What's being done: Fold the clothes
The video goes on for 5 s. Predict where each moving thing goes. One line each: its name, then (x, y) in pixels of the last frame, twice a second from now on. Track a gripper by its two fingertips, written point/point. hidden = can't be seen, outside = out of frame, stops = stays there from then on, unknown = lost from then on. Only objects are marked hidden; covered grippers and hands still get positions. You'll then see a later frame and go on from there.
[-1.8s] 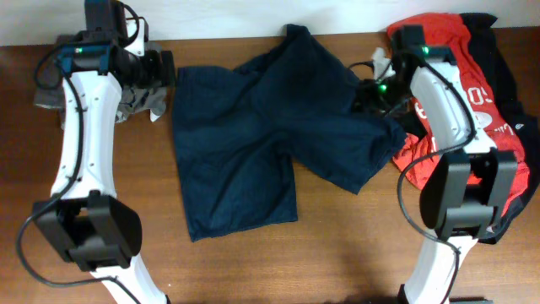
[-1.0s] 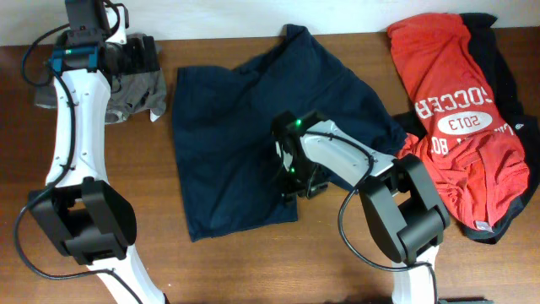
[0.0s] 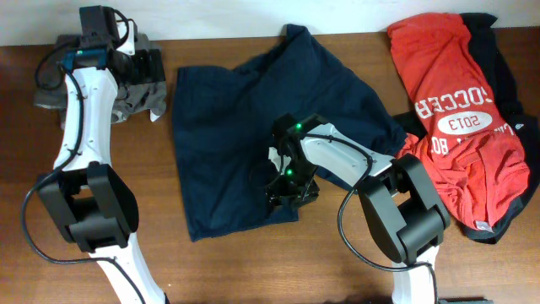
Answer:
navy blue shorts: (275, 133) (275, 133) (275, 133) (275, 133) (275, 133) (277, 133) (283, 134) (286, 136) (286, 138) (274, 145) (260, 155)
robot's left gripper: (119, 72)/(159, 66) (119, 72)/(159, 66) (119, 72)/(159, 66) (119, 72)/(159, 66) (119, 71)/(159, 65) (119, 71)/(158, 65) (121, 71)/(161, 65) (162, 102)/(196, 102) (174, 101)/(195, 101) (187, 100)/(187, 100) (165, 123)/(166, 123)
robot's right gripper: (269, 212)/(292, 208) (280, 209)/(304, 203) (288, 211)/(299, 208) (284, 216)/(306, 209) (286, 213)/(300, 203) (292, 205)/(292, 205) (332, 183)/(332, 183) (347, 164)/(367, 161) (347, 161)/(367, 158) (346, 161)/(366, 158) (334, 146)/(353, 143)

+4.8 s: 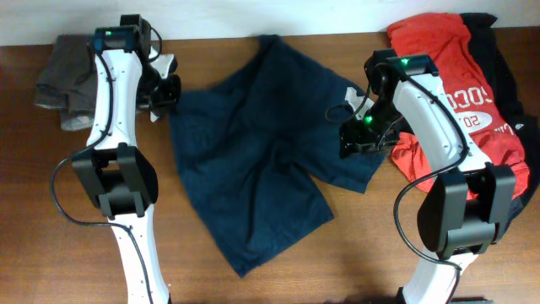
navy blue shorts: (268, 149) (249, 161) (231, 172) (219, 179) (219, 179) (220, 179) (237, 171) (265, 158) (270, 156) stops
robot's left gripper: (174, 110)/(174, 110) (164, 138)/(164, 138) (133, 147)/(135, 147) (122, 150)/(156, 144) (118, 98)/(153, 90) (123, 82)/(158, 75) (127, 77)/(162, 71) (129, 73)/(165, 66) (163, 66)/(194, 67) (205, 71)/(230, 75) (204, 73)/(226, 73)
robot's right gripper: (342, 156)/(362, 153) (311, 132)/(329, 127) (303, 129)/(322, 124) (307, 126)/(324, 121) (317, 134)/(317, 134) (313, 141)/(314, 141) (319, 117)/(319, 117) (349, 88)/(349, 88) (332, 82)/(352, 80) (284, 102)/(303, 96) (303, 94)/(321, 90)

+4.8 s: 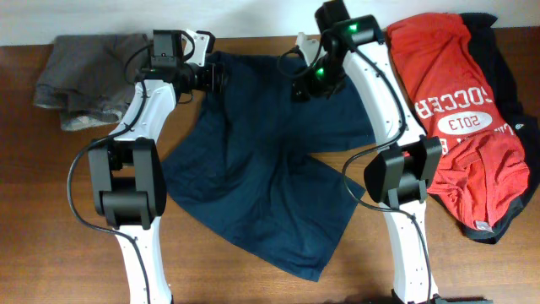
navy blue shorts: (271, 156) (271, 156) (271, 156) (271, 156) (271, 156) (271, 156) (271, 156) (271, 156) (271, 156) (266, 151) (263, 148)
robot's left gripper: (205, 67)/(230, 71) (204, 73)/(225, 70) (216, 63)/(225, 62) (199, 64)/(203, 63) (200, 70)/(209, 69) (205, 80)/(214, 81) (213, 84)/(223, 86) (221, 91)/(229, 92) (225, 90)/(225, 90) (208, 74)/(208, 74) (167, 74)/(202, 77)
robot's right gripper: (294, 97)/(312, 93) (316, 91)/(334, 89) (319, 93)/(337, 90) (320, 93)/(338, 91) stops

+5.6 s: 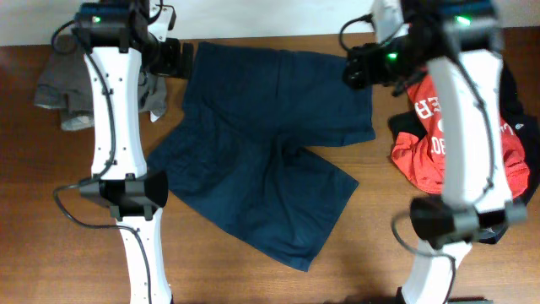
navy blue shorts: (263, 148) (263, 148) (263, 148) (266, 148) (273, 147) (279, 147) (280, 147) (281, 147) (282, 146) (290, 143) (296, 140)
robot's left gripper: (147, 65)/(191, 67) (136, 67)/(185, 69) (141, 125)/(183, 124) (147, 135)/(185, 135) (147, 135)/(185, 135) (147, 142)/(186, 142) (143, 162)/(182, 165) (162, 180)/(192, 184) (184, 179)/(185, 179) (191, 174)/(191, 174) (201, 174)/(201, 174)
robot's right gripper: (346, 77)/(381, 74) (354, 124)/(392, 120) (328, 180)/(355, 180) (331, 191)/(331, 191) (334, 195)/(334, 195) (368, 180)/(368, 180) (365, 164)/(384, 167) (354, 180)/(373, 181) (358, 213)/(376, 216) (338, 245)/(359, 249) (339, 248)/(363, 254)

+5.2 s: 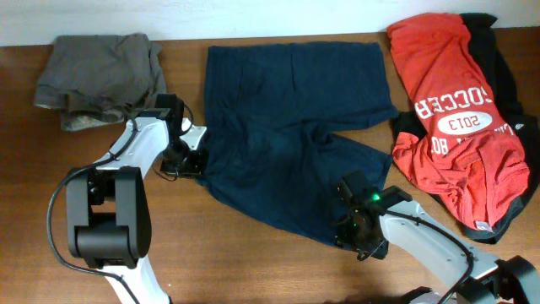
navy blue shorts: (296, 140) (296, 140) (288, 137) (279, 147) (270, 157) (268, 150) (265, 143) (261, 132) (259, 122) stops
robot's left gripper: (200, 174)/(201, 174) (199, 174)/(200, 174) (183, 175)/(184, 175) (170, 168)/(171, 168) (162, 178)/(162, 178) (158, 159)/(158, 159) (156, 117)/(156, 117) (161, 97)/(162, 96) (138, 89)/(176, 81) (145, 111)/(182, 105) (164, 125)/(200, 129)
robot's right gripper: (342, 243)/(366, 250) (350, 239)/(356, 241) (356, 232)/(357, 232) (377, 215)/(377, 215) (392, 212)/(392, 212) (368, 147)/(369, 147) (350, 107)/(350, 107) (341, 93)/(341, 93) (318, 74)/(355, 75) (324, 99)/(362, 98) (338, 125)/(370, 123)

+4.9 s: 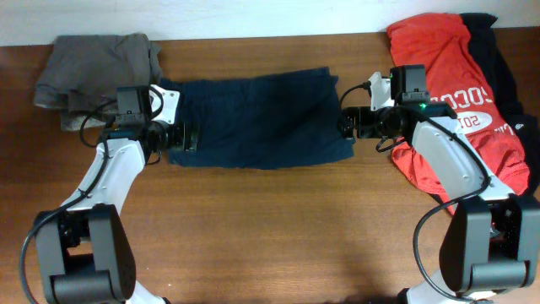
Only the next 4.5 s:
navy blue shorts: (259, 121) (259, 121) (262, 123) (277, 130) (290, 136) stops
robot's left gripper: (164, 125)/(200, 128) (164, 129)/(200, 132) (165, 131)/(200, 135) (180, 129)/(213, 132) (210, 115)/(218, 115) (218, 121)/(218, 121) (209, 119)/(209, 119) (190, 104)/(205, 104) (176, 105)/(201, 107) (184, 116)/(208, 120)
robot's right gripper: (338, 124)/(372, 123) (335, 137)/(360, 136) (338, 139)/(351, 140) (361, 153)/(361, 153) (375, 160)/(376, 160) (367, 152)/(384, 155) (374, 125)/(374, 125) (364, 134)/(364, 134) (364, 141)/(364, 141) (364, 141)/(364, 141)

